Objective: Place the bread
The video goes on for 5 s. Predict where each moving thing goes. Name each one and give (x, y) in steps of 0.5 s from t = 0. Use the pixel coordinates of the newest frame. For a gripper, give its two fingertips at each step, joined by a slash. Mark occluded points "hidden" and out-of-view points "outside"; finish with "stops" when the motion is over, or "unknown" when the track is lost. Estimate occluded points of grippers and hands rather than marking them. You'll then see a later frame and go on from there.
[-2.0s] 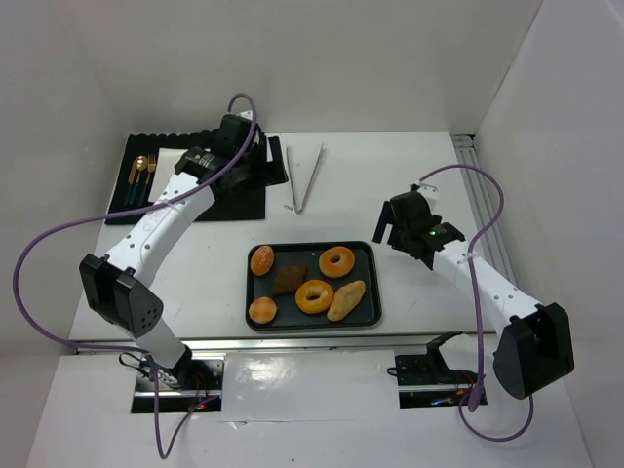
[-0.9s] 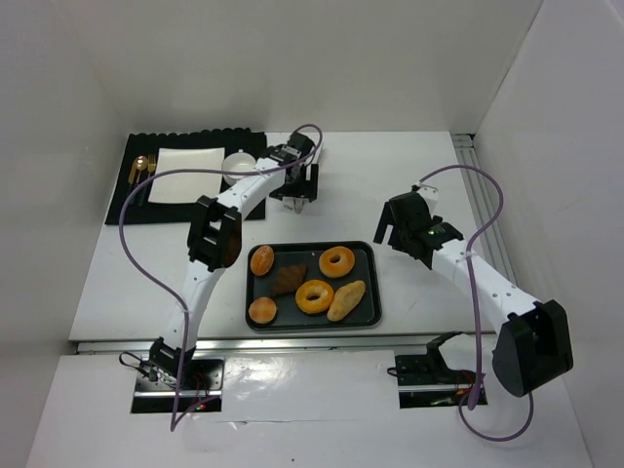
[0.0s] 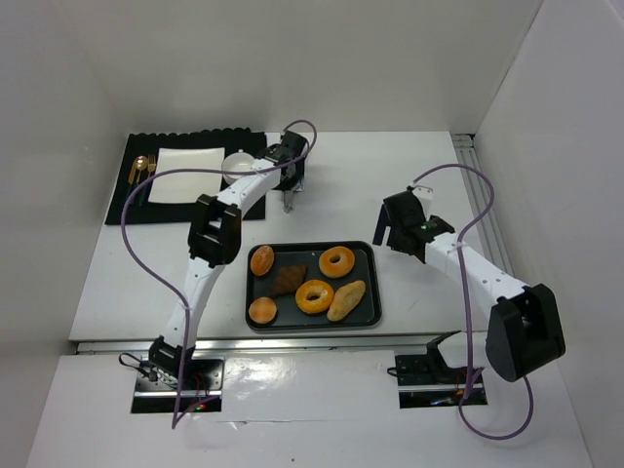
metal tongs: (293, 177) (291, 188) (290, 188) (288, 194) (280, 224) (269, 255) (257, 280) (265, 286) (266, 287) (241, 238) (210, 196)
dark brown croissant: (288, 280) (288, 280) (288, 280) (288, 280) (288, 280) (288, 280) (288, 280) (288, 280) (289, 275) (255, 219) (214, 177)
robot's left gripper: (283, 190)/(297, 190) (273, 193)/(298, 195) (274, 192)/(298, 193) (288, 193)/(294, 193) (272, 162)/(286, 163) (253, 250)/(271, 258) (240, 279)/(261, 287) (248, 286)/(268, 294) (255, 290)/(270, 295) (241, 254)/(257, 257) (182, 196)/(197, 189)
robot's right gripper: (383, 239)/(415, 246) (381, 238)/(413, 245) (381, 236)/(414, 244) (382, 233)/(415, 241) (384, 228)/(417, 238) (392, 211)/(425, 223) (390, 212)/(423, 224) stops

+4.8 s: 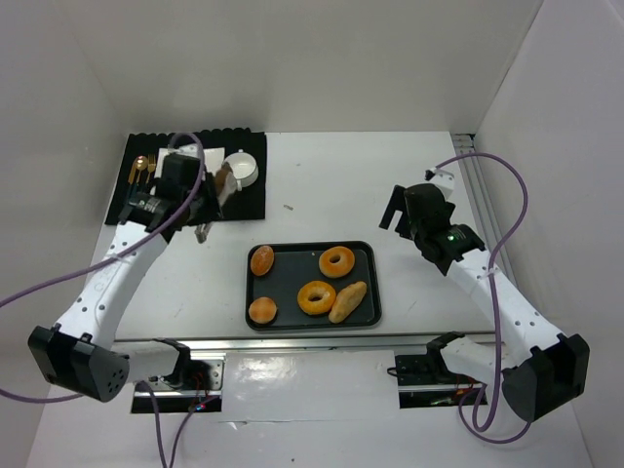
metal tongs: (215, 202) (202, 189) (190, 177) (202, 171) (246, 236) (275, 284) (273, 293) (237, 246) (199, 189) (194, 163) (202, 163)
dark brown croissant: (221, 178) (204, 176) (189, 174) stops
golden bagel: (316, 297) (316, 297) (316, 297) (316, 297) (316, 297) (316, 297) (316, 297) (270, 233) (216, 165) (199, 145) (208, 153)
robot's left gripper: (205, 214)/(221, 211) (178, 180)/(192, 173) (182, 191)/(200, 180) (198, 170)/(218, 163) (264, 265)/(281, 272) (261, 284)/(277, 294) (265, 297)/(273, 301) (242, 257)/(247, 258) (185, 190)/(191, 187) (192, 162)/(196, 159) (198, 173)/(210, 166)

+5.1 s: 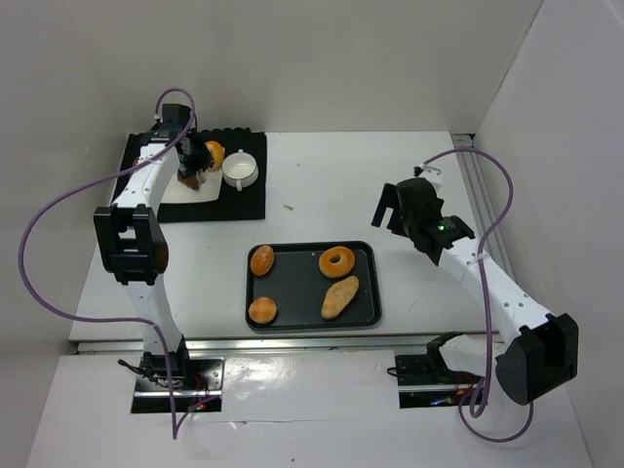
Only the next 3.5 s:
metal tongs: (203, 164) (215, 149) (264, 158) (297, 165) (302, 168) (300, 179) stops
robot's left gripper: (196, 173)/(210, 165) (207, 149)/(220, 144) (264, 164)/(276, 164) (295, 172)/(307, 174) (293, 178)/(305, 180) (290, 181)/(312, 185) (282, 168)/(310, 173) (259, 184)/(290, 187)

